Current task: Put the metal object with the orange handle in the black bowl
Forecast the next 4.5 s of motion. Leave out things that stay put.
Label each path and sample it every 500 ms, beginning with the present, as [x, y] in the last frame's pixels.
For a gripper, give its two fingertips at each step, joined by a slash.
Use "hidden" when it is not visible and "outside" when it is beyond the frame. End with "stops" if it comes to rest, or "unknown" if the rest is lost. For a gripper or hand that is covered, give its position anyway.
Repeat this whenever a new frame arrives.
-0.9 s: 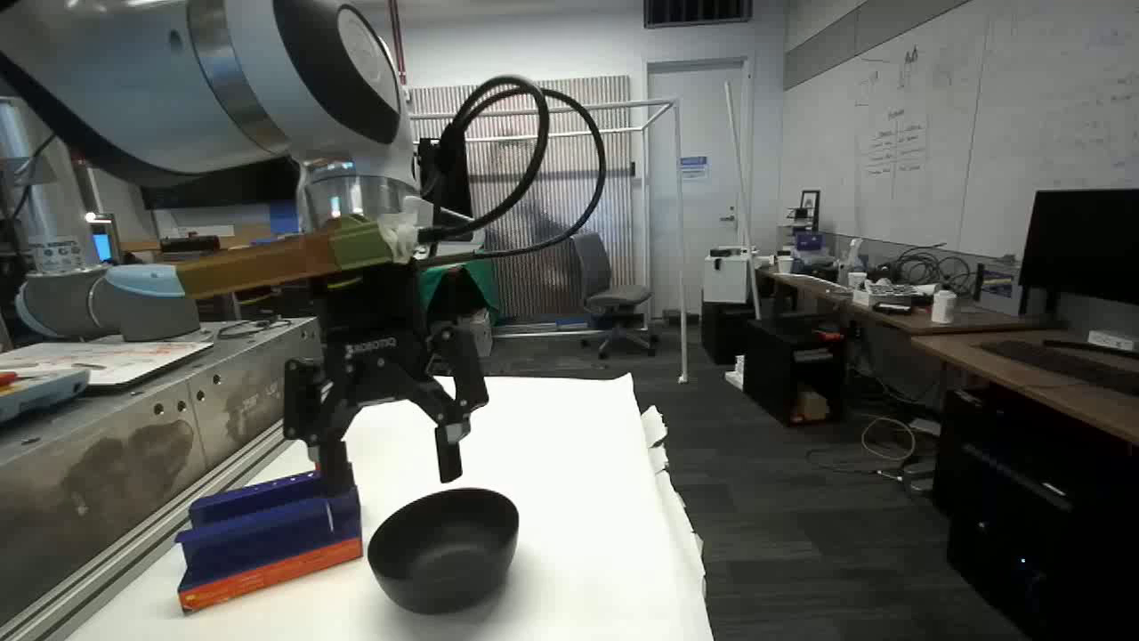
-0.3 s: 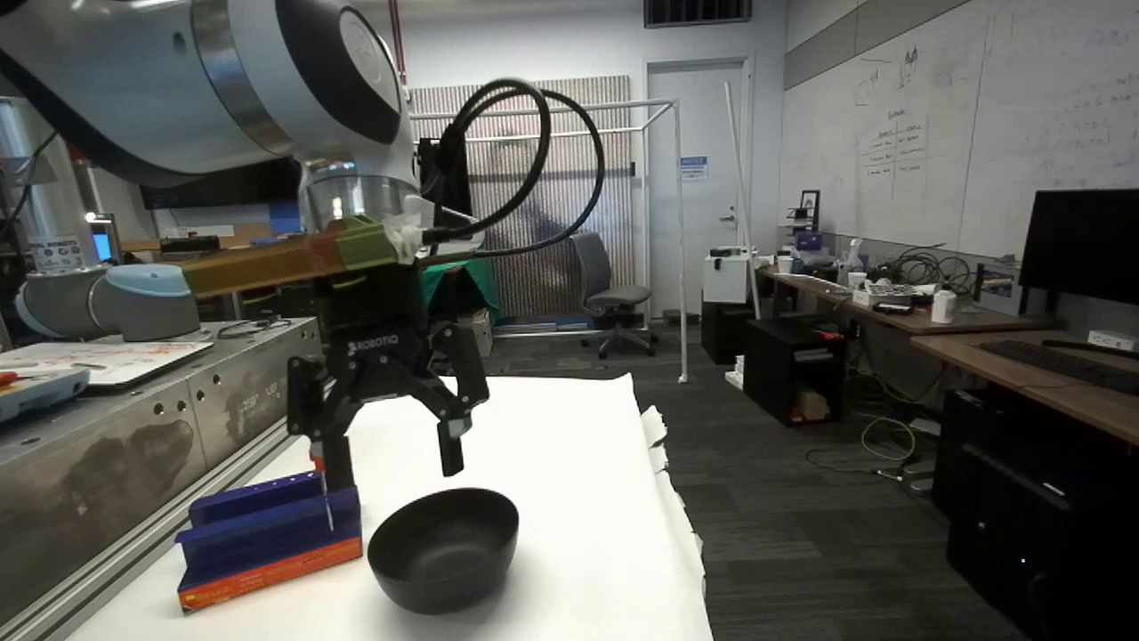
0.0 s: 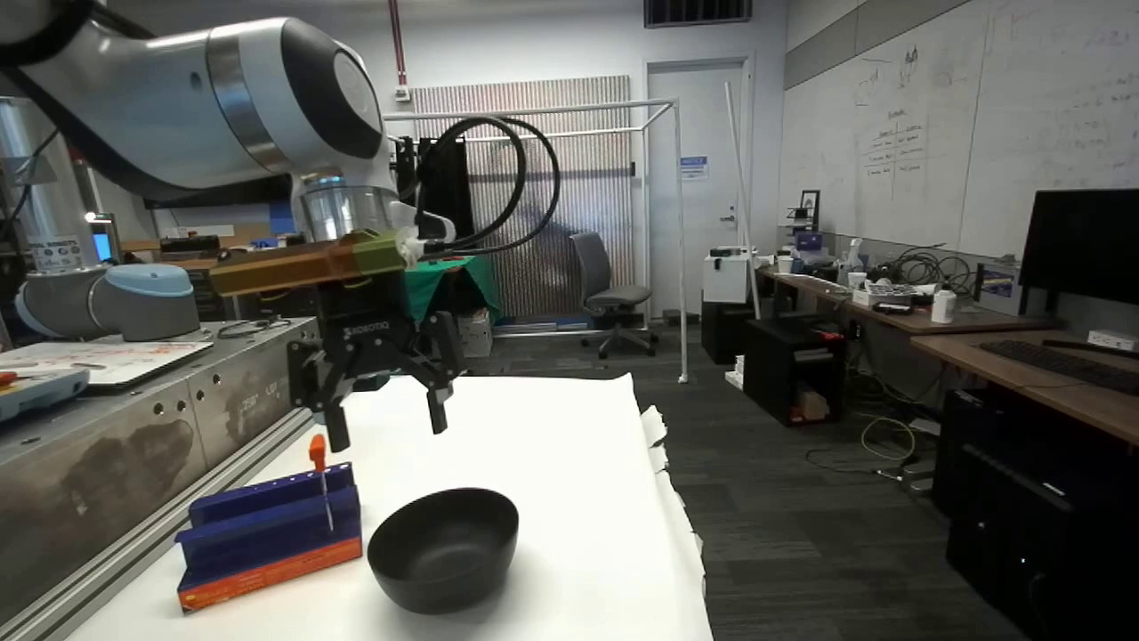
orange-handled metal hex key: [322, 479] [322, 479] [322, 479] [321, 472] [320, 465] [321, 445] [353, 409] [437, 473] [442, 517] [434, 518]
gripper: [439, 435]/[347, 453] [402, 415]/[325, 433] [377, 447]/[302, 465] [355, 462]/[301, 475] [335, 461]/[319, 465] [322, 417]/[306, 420] [361, 359]/[346, 364] [442, 446]/[429, 452] [440, 480]/[411, 494] [434, 406]/[363, 424]

